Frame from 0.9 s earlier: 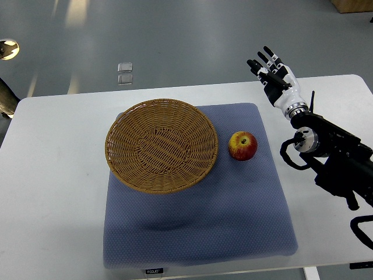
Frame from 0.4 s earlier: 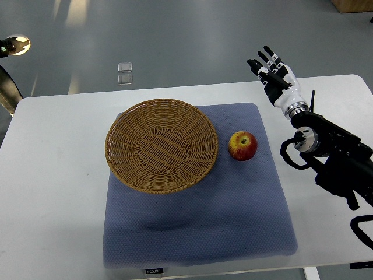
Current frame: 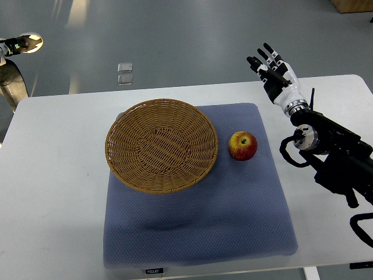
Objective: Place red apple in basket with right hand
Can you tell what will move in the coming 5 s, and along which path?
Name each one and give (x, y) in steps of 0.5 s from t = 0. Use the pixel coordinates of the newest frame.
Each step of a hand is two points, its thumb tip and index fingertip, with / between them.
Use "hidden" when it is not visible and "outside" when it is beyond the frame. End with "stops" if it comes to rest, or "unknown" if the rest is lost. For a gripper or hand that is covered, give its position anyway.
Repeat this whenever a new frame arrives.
red apple: (242, 146) (242, 146) (242, 146) (242, 146) (242, 146) (242, 146) (242, 146) (243, 146) (242, 132) (233, 102) (182, 112)
right robot hand: (248, 59)/(265, 44) (251, 55)/(268, 40) (263, 47)/(281, 30) (255, 73)/(252, 34) (249, 124)/(213, 81) (254, 144)/(218, 113) (256, 157)/(223, 135) (255, 158)/(226, 140) (252, 143)/(226, 127) (244, 114)/(216, 96) (194, 124)/(165, 106)
left robot hand: (35, 45)/(41, 40) (50, 46)/(56, 40) (57, 46)/(63, 40) (52, 42)/(58, 36) (46, 39)/(52, 32) (42, 38)/(48, 31) (40, 38)/(46, 31) (41, 39)/(47, 33) (42, 40)/(48, 34) stops

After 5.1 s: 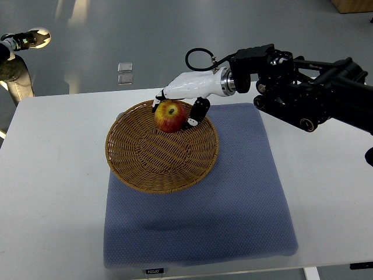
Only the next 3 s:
red apple: (171, 116) (159, 139) (159, 143) (167, 146) (173, 148) (175, 149) (176, 150)
right robot hand: (183, 127)/(153, 110) (171, 149)/(143, 133) (173, 148)/(140, 128) (177, 120)/(144, 91) (184, 66)/(174, 36) (218, 27)/(235, 3) (247, 40)/(264, 26)
left robot hand: (43, 42)/(50, 36) (43, 43)/(50, 37) (44, 43)/(50, 37) (45, 45)/(51, 39) (47, 46)/(52, 41) (49, 48)/(55, 42) (64, 61)/(70, 53)

